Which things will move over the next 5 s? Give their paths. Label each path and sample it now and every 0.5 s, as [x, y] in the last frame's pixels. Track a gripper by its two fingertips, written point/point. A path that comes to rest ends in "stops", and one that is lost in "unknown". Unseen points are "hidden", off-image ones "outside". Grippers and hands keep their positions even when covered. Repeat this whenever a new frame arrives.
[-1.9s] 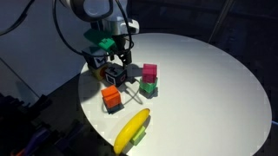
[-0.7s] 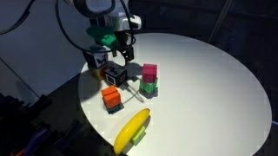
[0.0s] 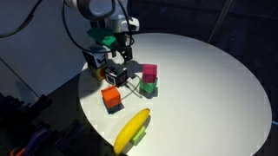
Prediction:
black soft cube with letter D: [116, 75] [116, 75] [116, 75] [116, 75] [116, 75] [117, 76] [117, 73] [118, 68] [119, 62] [118, 54] [114, 45]
gripper: [126, 65]/[115, 57] [126, 68]/[115, 60] [126, 68]/[116, 60] [126, 70]/[115, 62] [127, 70]/[115, 63] [126, 72]/[118, 67] [124, 70]/[122, 69] [122, 63]/[121, 62] [125, 56]/[124, 56] [126, 48]/[124, 47] [123, 36]/[120, 35]

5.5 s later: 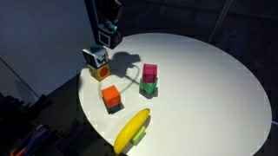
black soft cube with letter D: [109, 36] [103, 34] [97, 33] [92, 32] [90, 34] [89, 36] [89, 37] [90, 38] [91, 38] stops
gripper: [116, 29]/[114, 28] [109, 27]/[108, 27] [105, 22]/[103, 22] [98, 25]/[96, 25] [94, 29]/[93, 29] [96, 28]/[94, 29] [95, 30]/[94, 30] [96, 32]/[95, 32] [98, 32]/[96, 32] stops

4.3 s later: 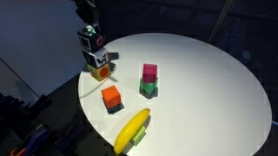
gripper: [98, 32]/[97, 32] [98, 33]/[96, 33] [101, 32]/[93, 32] [102, 30]/[91, 30] [100, 28]/[89, 27] [97, 22]/[86, 21] [90, 18]/[78, 13] [79, 17]/[67, 12] [68, 18]/[54, 14] [62, 19]/[49, 14] [61, 18]/[49, 14]

